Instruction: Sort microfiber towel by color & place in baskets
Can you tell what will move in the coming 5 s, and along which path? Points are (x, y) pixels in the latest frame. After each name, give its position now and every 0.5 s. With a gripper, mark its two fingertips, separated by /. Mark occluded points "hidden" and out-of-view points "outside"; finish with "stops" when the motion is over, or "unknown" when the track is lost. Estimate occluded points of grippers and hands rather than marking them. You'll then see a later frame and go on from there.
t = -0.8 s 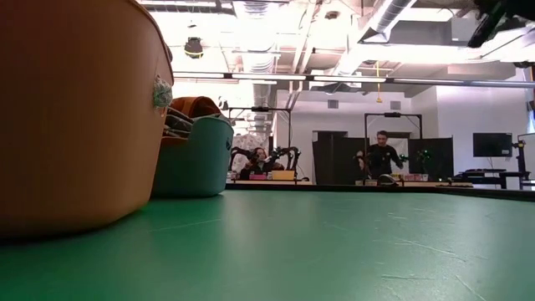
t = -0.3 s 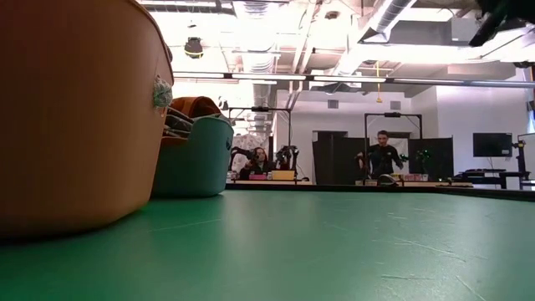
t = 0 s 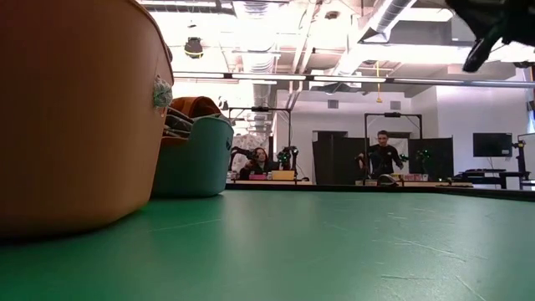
black robot gripper: (446, 1)/(446, 2) (433, 45)/(434, 48) (432, 63)/(432, 66) stops

